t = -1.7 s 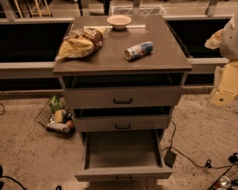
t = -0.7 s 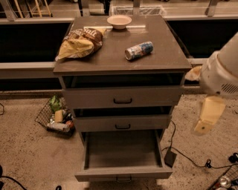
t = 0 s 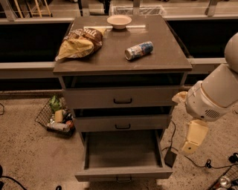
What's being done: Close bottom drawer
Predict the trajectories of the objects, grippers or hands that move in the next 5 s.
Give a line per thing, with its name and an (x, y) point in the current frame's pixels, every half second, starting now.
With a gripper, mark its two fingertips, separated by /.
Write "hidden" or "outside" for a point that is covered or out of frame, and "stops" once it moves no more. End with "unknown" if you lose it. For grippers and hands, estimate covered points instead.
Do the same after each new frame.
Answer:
robot gripper with yellow fingers: (172, 99)/(184, 154) (167, 120)/(183, 173) (162, 135)/(179, 182) (156, 146)/(174, 186) (151, 158)/(169, 189) (147, 164)/(163, 189) (143, 171)/(157, 189) (140, 177)/(152, 189) (141, 185)/(148, 189) (141, 189)/(144, 189) (141, 189)/(143, 189)

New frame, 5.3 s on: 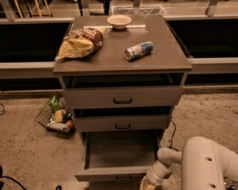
grey bottom drawer with black handle: (123, 154) (123, 154) (123, 154) (123, 152) (123, 150) (123, 146) (122, 140) (122, 140) (122, 140) (122, 139) (122, 136)
robot gripper with yellow fingers: (141, 189)/(143, 189) (139, 189)/(142, 189) (137, 185)/(139, 188) (137, 184)/(139, 187) (137, 181)/(139, 185) (136, 174)/(141, 186) (136, 159)/(148, 188) (136, 160)/(147, 185) (136, 163)/(143, 177) (141, 161)/(142, 165) (141, 158)/(142, 161)

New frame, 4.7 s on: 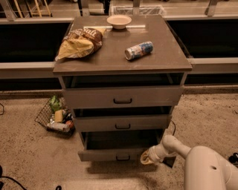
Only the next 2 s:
grey bottom drawer with black handle: (122, 138) (122, 135) (122, 134) (122, 131) (122, 127)
robot gripper with yellow fingers: (141, 160)/(142, 163) (141, 157)/(143, 160) (142, 153)/(144, 159) (143, 147)/(146, 160) (144, 138)/(151, 165)

